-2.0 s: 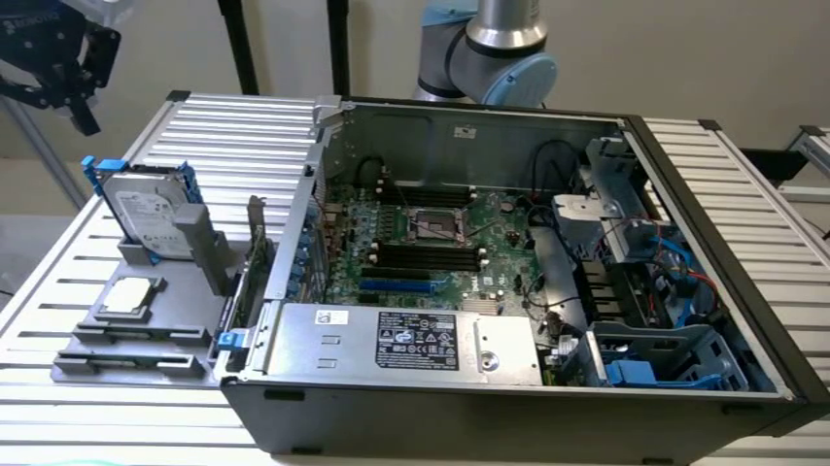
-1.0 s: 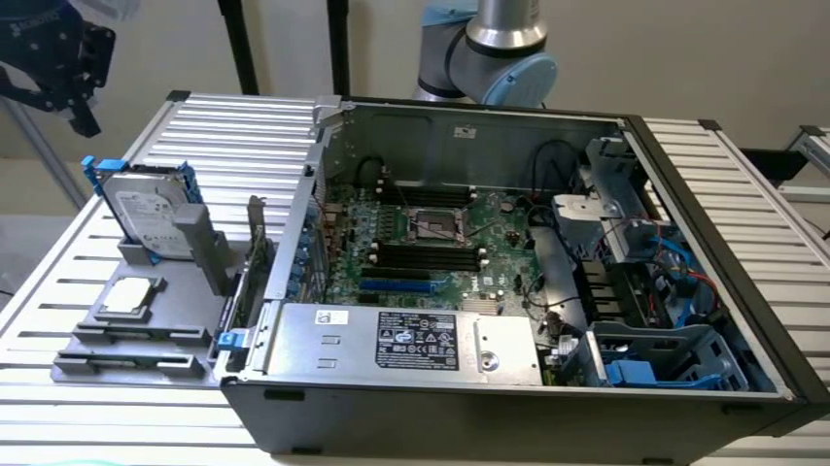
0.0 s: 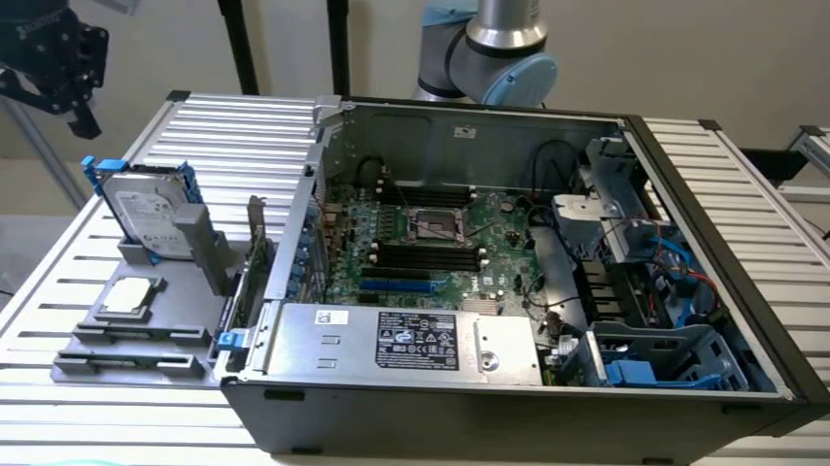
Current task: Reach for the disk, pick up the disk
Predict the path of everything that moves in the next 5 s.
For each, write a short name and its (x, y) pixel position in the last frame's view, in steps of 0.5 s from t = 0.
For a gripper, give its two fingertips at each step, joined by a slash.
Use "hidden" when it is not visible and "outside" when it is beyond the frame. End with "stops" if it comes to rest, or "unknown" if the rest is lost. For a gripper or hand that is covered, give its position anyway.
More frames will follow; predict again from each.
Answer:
black two-finger gripper: (87, 137)/(95, 132) (86, 138)/(95, 133) (86, 138)/(95, 133) (88, 138)/(97, 133) (90, 137)/(98, 132) (92, 137)/(100, 132) (89, 141)/(103, 130) (86, 146)/(107, 128) (83, 151)/(112, 126) (87, 159)/(115, 132) (91, 166)/(118, 139)

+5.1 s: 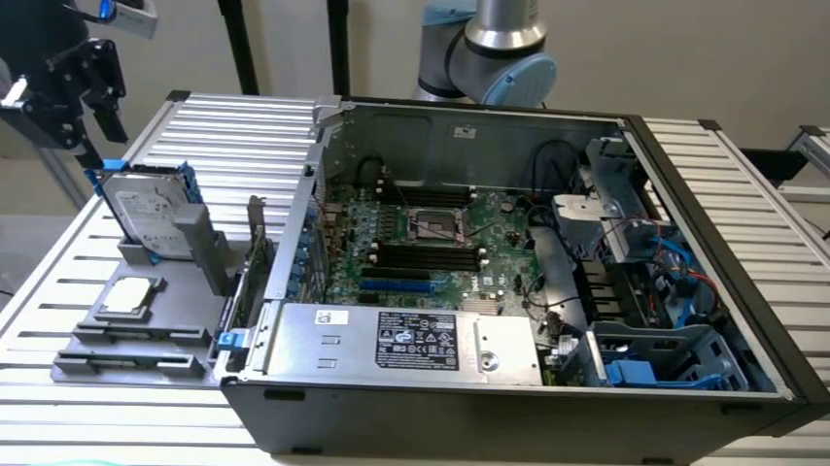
black two-finger gripper: (92, 167)/(119, 141) (97, 172)/(123, 146) (102, 178)/(127, 151) (105, 183)/(129, 156) (107, 188)/(131, 161) (110, 193)/(132, 166) (112, 197)/(134, 170) (112, 198)/(134, 171) (113, 199)/(134, 173) (115, 200)/(134, 176) (116, 199)/(131, 180)

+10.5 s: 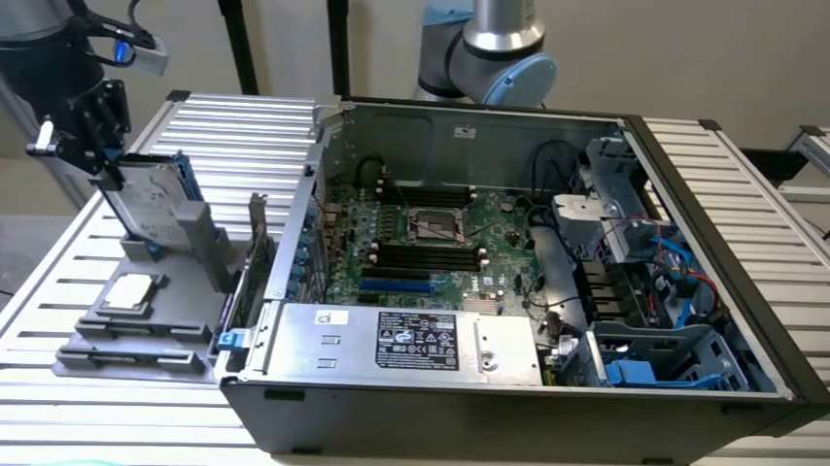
hard disk in blue caddy: (152, 202) (150, 191) (150, 177) (152, 162) (158, 145) (165, 129) (171, 113) (178, 96) (196, 88) (216, 81) (237, 74)
black two-finger gripper: (110, 189)/(118, 179) (107, 177)/(114, 167) (104, 163)/(111, 153) (101, 148)/(109, 137) (107, 129)/(115, 119) (113, 111)/(120, 101) (119, 93)/(126, 83) (125, 75)/(131, 64) (143, 64)/(149, 54) (165, 56)/(171, 46) (188, 48)/(192, 37)

